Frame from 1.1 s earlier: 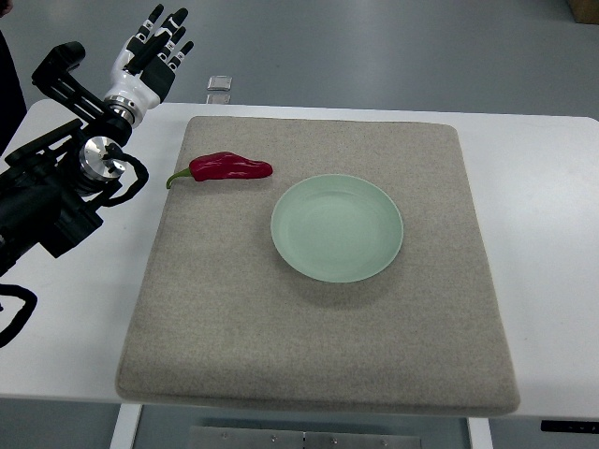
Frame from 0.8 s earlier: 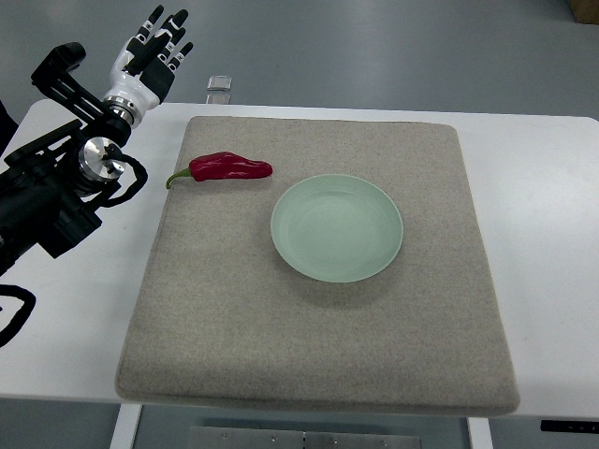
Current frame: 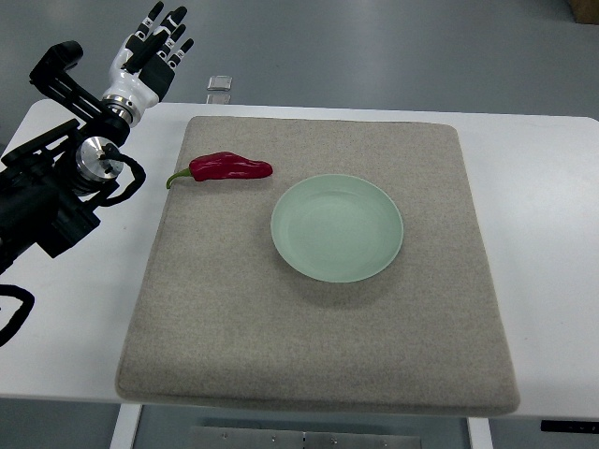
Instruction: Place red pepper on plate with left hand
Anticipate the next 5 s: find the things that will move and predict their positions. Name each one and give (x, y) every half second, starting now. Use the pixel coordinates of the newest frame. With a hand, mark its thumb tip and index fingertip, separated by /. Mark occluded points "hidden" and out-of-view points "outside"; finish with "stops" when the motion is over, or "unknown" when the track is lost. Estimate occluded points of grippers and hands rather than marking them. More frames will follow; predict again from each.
red pepper: (226, 167) (226, 167) (226, 167) (226, 167) (226, 167) (226, 167) (226, 169) (225, 169) (233, 163) (279, 168) (322, 188)
black and white robot hand: (183, 9)/(161, 4) (185, 11)/(162, 5) (217, 37)/(192, 14) (253, 99)/(243, 52) (240, 148)/(249, 96) (239, 180)/(259, 132) (240, 184)/(258, 151) (241, 177)/(253, 161) (249, 170)/(262, 157) (293, 176)/(308, 162) (334, 199)/(352, 185)

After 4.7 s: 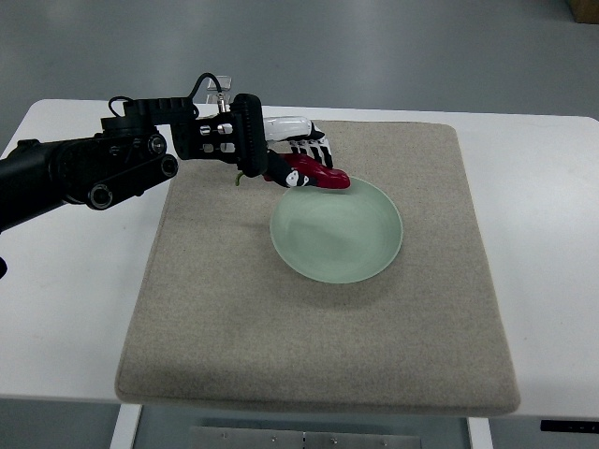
red pepper: (301, 172) (335, 198) (331, 208) stops
black and white robot hand: (314, 181)/(331, 167) (347, 210)/(365, 197) (343, 219)/(361, 207) (338, 225)/(369, 197) (296, 166)/(310, 119) (253, 107)/(251, 41) (211, 43)/(181, 7) (194, 19)/(159, 1) (191, 9)/(162, 0) (190, 0)/(169, 0) (194, 1)/(172, 0)

